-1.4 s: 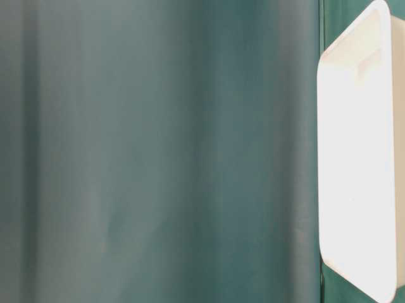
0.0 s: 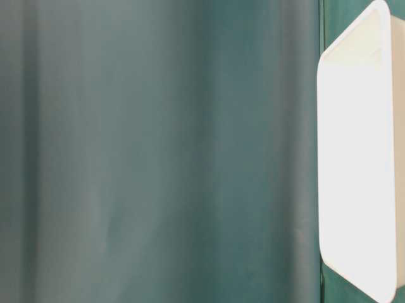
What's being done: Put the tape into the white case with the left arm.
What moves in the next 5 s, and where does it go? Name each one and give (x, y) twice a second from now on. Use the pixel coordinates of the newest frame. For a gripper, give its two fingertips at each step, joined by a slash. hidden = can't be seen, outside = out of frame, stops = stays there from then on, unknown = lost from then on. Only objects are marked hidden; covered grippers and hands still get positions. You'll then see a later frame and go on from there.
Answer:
robot's left gripper: outside outside outside (259, 298)/outside (260, 298)/outside (271, 298)/outside (291, 274)/outside (323, 239)/(357, 294) (370, 175)/outside outside outside

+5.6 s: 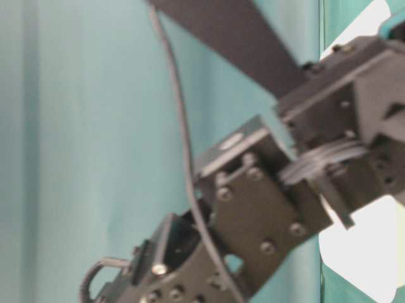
yellow tape roll: hidden hidden hidden hidden hidden (372, 99) (354, 171) (351, 215) (366, 223) (373, 226) (373, 225)
robot's left gripper: outside outside outside outside outside (368, 91)/(383, 94) (331, 169)/(341, 172) (349, 216)/(358, 220) (350, 222)/(360, 225) (350, 227)/(377, 236) (339, 223)/(366, 235)

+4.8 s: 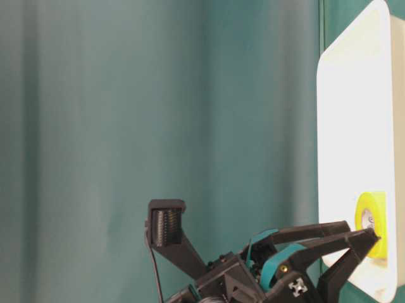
robot's left gripper: (338, 224)/(364, 234) (337, 222)/(365, 239) (350, 266)/outside outside outside outside outside outside outside outside outside

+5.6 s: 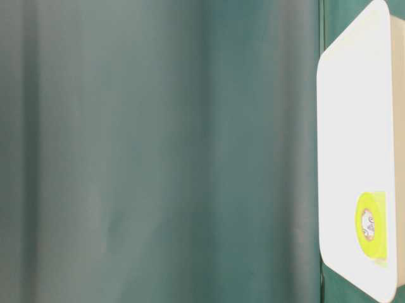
blue tape roll: hidden (363, 288) (329, 258) (305, 222) (311, 213) (321, 215) (333, 215) (344, 215) stops
robot's left gripper: outside (373, 300)/outside (306, 237)/(315, 244) (285, 215)/(293, 216) (296, 209)/(303, 209) (301, 212)/(308, 211) (301, 228)/(325, 227) (290, 229)/(315, 234) (286, 237)/(315, 257) (299, 276)/outside outside

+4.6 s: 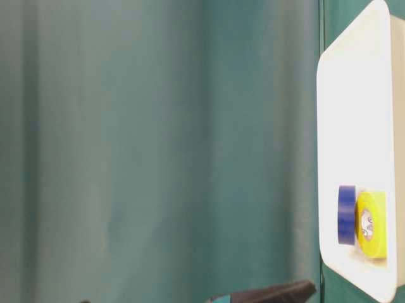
robot's left gripper: (300, 285)/outside outside outside (341, 296)/outside (376, 202)/outside outside outside outside outside outside outside

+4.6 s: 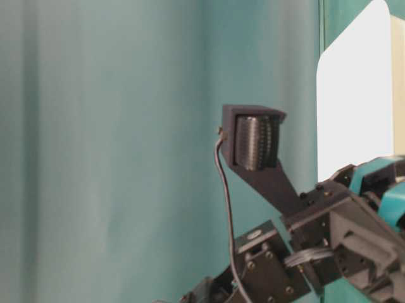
black tape roll: hidden hidden (371, 169) (346, 170) (334, 166) (341, 166) (380, 164) stops
robot's left gripper: outside outside (364, 157)/(374, 160) (317, 162)/(324, 162) (312, 162)/(319, 160) (313, 162)/(320, 160) (320, 175)/(343, 173) (302, 171)/(323, 169) (284, 206)/(306, 215) (265, 261)/(289, 286) outside

